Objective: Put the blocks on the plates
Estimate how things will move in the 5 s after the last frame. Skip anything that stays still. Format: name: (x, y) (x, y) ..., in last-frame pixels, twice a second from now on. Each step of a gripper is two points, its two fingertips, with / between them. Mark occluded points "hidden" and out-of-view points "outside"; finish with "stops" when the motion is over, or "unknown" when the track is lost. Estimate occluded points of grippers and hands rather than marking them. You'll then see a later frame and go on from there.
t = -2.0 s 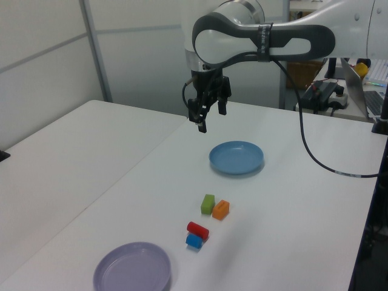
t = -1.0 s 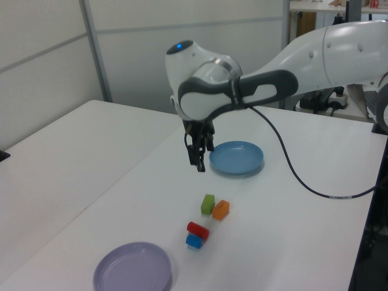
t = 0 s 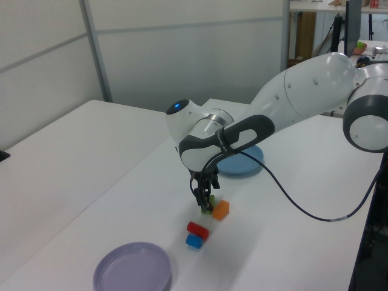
green block: (208, 204) (209, 194) (216, 158) (238, 146) (234, 155) stops
orange block: (221, 210) (221, 210) (221, 210) (221, 210) (221, 210) (221, 210) (221, 210) (221, 210) (222, 210) (220, 208) (217, 194)
gripper: (217, 189)/(210, 209) (215, 196)/(210, 210) (223, 147)/(215, 158) (246, 144)/(238, 153) (240, 145)/(228, 159) (233, 162)/(220, 176) (224, 184)/(215, 201) (229, 198)/(218, 217) (231, 202)/(220, 221) (227, 207)/(220, 219) (224, 196)/(218, 206)

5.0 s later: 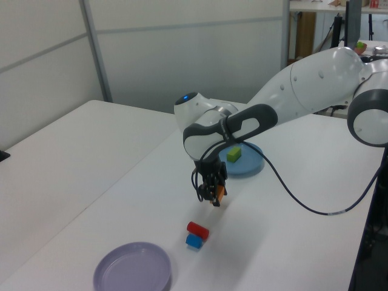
orange block: (217, 194) (230, 158) (235, 159) (233, 163) (233, 163) (233, 163) (233, 163) (233, 163) (233, 163) hidden hidden
red cylinder block: (198, 230) (198, 230) (198, 230) (198, 230) (198, 230) (198, 231) (199, 230) (189, 227) (153, 239) (144, 263) (142, 267)
gripper: (224, 196)/(218, 206) (236, 159)/(228, 167) (241, 158)/(232, 167) (235, 153)/(221, 165) (207, 184)/(191, 200) (208, 215)/(193, 235) (207, 224)/(199, 235) (199, 217)/(193, 225) (158, 241)/(152, 249) (150, 258)/(144, 267) (153, 247)/(140, 268)

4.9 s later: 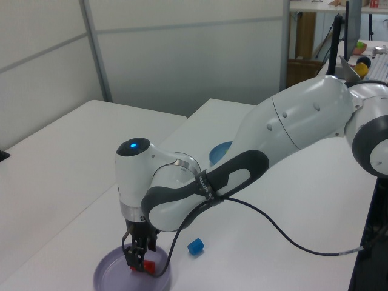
red cylinder block: (142, 266) (141, 268) (141, 269) (141, 269) (141, 269) (141, 269) (141, 269) (140, 270) (140, 270) (141, 270) (146, 259)
blue hexagonal block: (196, 247) (196, 247) (195, 247) (194, 249) (194, 249) (193, 249) (193, 247) (182, 226) (150, 247) (139, 262) (138, 284)
gripper: (152, 251)/(140, 269) (176, 219)/(165, 243) (212, 217)/(193, 239) (211, 221)/(191, 243) (210, 220)/(190, 242) (205, 235)/(187, 258) (199, 244)/(189, 256) (188, 226)/(180, 235) (149, 240)/(140, 249) (146, 255)/(133, 270) (145, 239)/(125, 261)

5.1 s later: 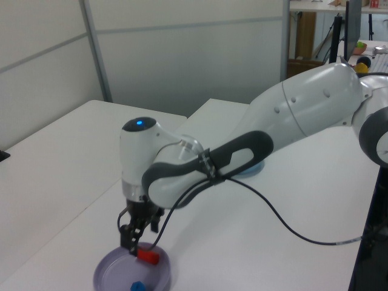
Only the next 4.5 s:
gripper: (153, 233)/(133, 254) (197, 179)/(179, 197) (218, 136)/(200, 152) (221, 131)/(204, 147) (231, 119)/(213, 133) (236, 106)/(219, 119) (234, 109)/(216, 122) stops

